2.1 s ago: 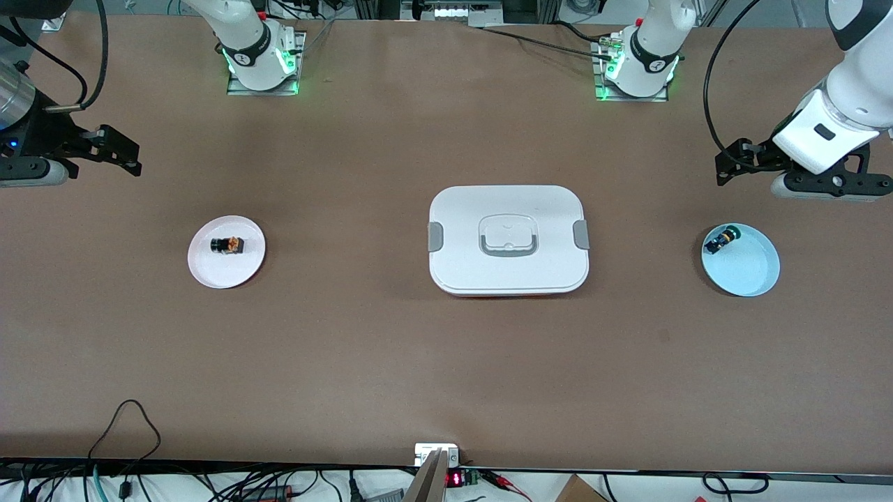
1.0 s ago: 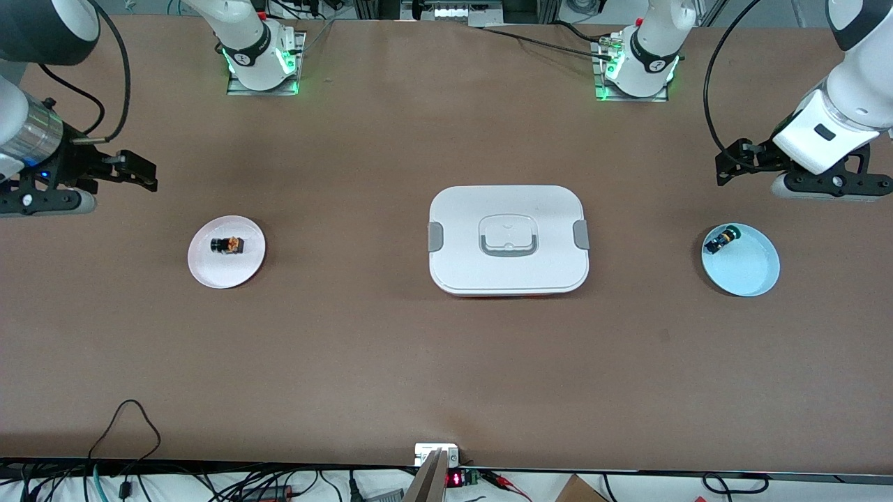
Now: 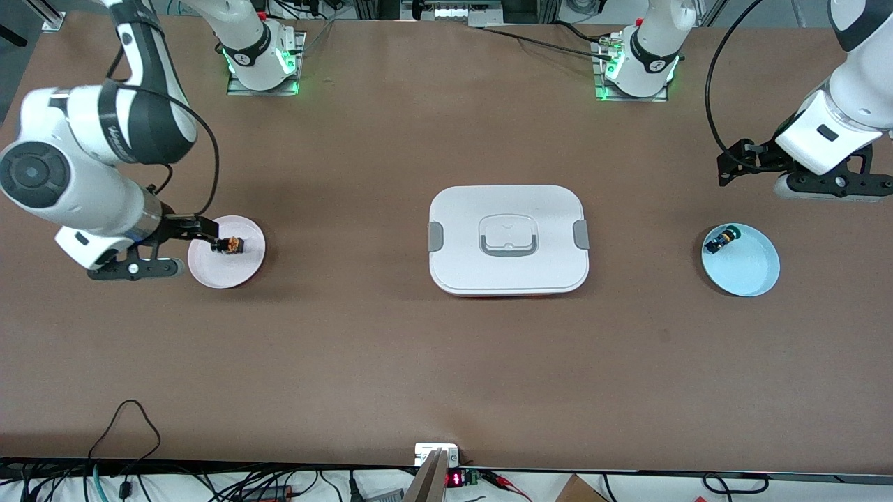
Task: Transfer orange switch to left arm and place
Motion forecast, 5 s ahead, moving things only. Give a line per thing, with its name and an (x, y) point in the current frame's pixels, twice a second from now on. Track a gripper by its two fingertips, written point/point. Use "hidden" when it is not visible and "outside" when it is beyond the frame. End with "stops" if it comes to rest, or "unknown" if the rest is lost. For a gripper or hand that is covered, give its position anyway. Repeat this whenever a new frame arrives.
orange and black switch: (227, 245) (227, 245) (227, 245) (227, 245) (227, 245) (227, 245) (225, 244) (217, 241) (259, 227) (322, 210) (380, 189)
robot's left gripper: (721, 182)/(776, 184) (722, 182)/(777, 185) (723, 182)/(778, 185) (723, 182)/(778, 185) (723, 182)/(778, 185) (723, 182)/(778, 185) (723, 182)/(778, 185) (723, 181)/(778, 183) (722, 177)/(777, 180) (702, 149)/(747, 154) (699, 147)/(720, 148)
robot's right gripper: (160, 238)/(208, 237) (172, 247)/(214, 248) (189, 242)/(228, 243) (201, 244)/(238, 244) (208, 242)/(244, 242) (215, 243)/(242, 243) (212, 248)/(241, 246) (196, 247)/(227, 242) (217, 238)/(247, 219) (313, 228)/(332, 194) (386, 209)/(391, 166)

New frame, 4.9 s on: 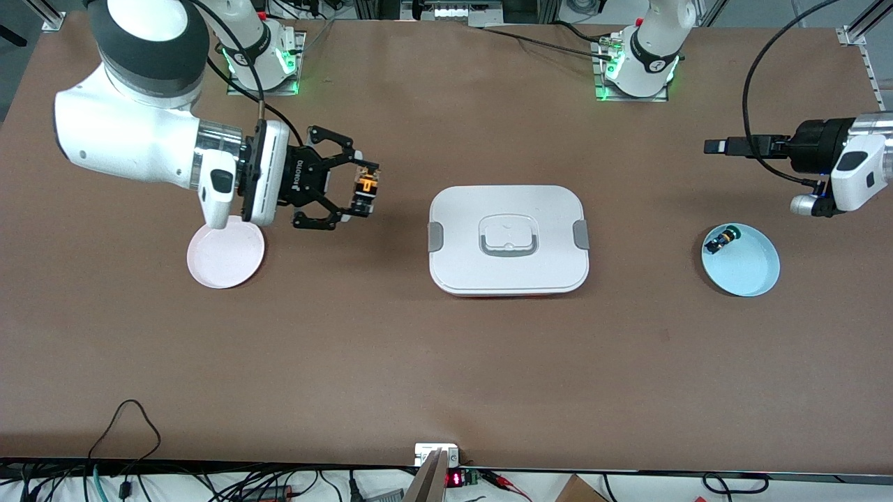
orange and black switch: (364, 192) (419, 182) (466, 177) (490, 173) (494, 173) (497, 172) (497, 172) (497, 172) (497, 171) (499, 171) (518, 178)
robot's left gripper: (704, 146)/(730, 148) (678, 149)/(687, 159) (626, 164)/(621, 179) (575, 166)/(571, 183) (538, 166)/(537, 183) (513, 168)/(513, 184) (500, 164)/(501, 177) (495, 167)/(497, 174) (495, 166)/(496, 173) (496, 165)/(497, 173) (515, 173)/(517, 181)
robot's right gripper: (368, 212)/(377, 170) (428, 203)/(428, 160) (476, 198)/(476, 156) (502, 193)/(503, 152) (501, 195)/(503, 155) (504, 193)/(506, 153) (505, 193)/(506, 152) (505, 193)/(506, 152) (503, 195)/(505, 150) (498, 201)/(501, 148) (462, 226)/(469, 173)

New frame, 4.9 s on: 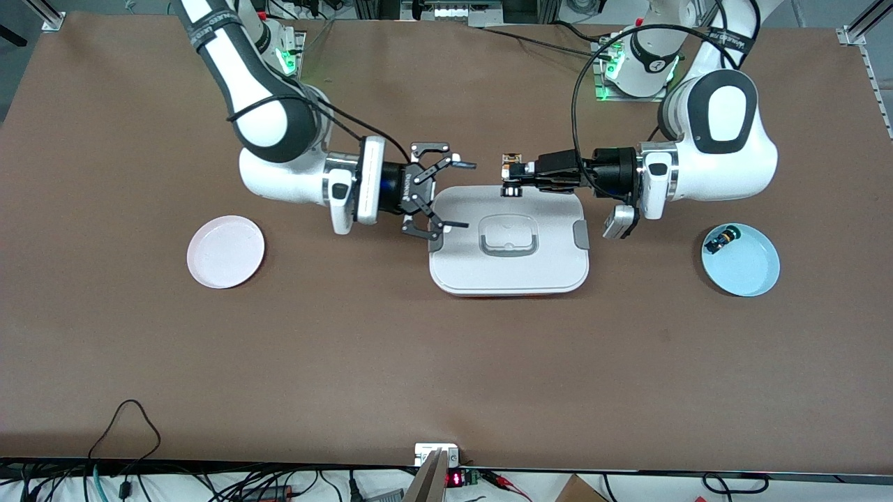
orange and black switch: (512, 176) (562, 192) (616, 213) hidden hidden (749, 271) (751, 272) (746, 274) stops
robot's left gripper: (510, 172)/(512, 179) (561, 188)/(570, 199) (605, 201)/(618, 215) (675, 222)/(686, 239) (729, 246)/(734, 264) (750, 263)/(751, 279) (752, 265)/(754, 279) (744, 266)/(746, 280) (748, 256)/(751, 288) (765, 233)/(771, 274) (736, 211)/(752, 255)
robot's right gripper: (469, 223)/(475, 169) (432, 232)/(442, 182) (401, 236)/(416, 192) (370, 236)/(392, 203) (336, 209)/(368, 192) (254, 182)/(299, 177) (123, 190)/(180, 193) (76, 186)/(133, 187) (89, 188)/(144, 189) (81, 172)/(137, 173) (77, 173)/(132, 175)

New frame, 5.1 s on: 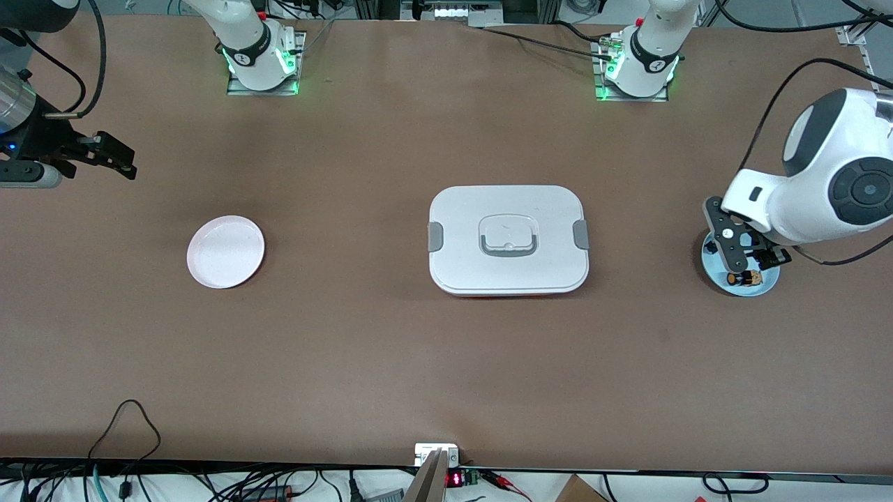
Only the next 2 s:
robot's left gripper: (731, 208)/(748, 252) (701, 192)/(735, 230) (692, 206)/(743, 215) (709, 182)/(759, 184) (711, 175)/(763, 178)

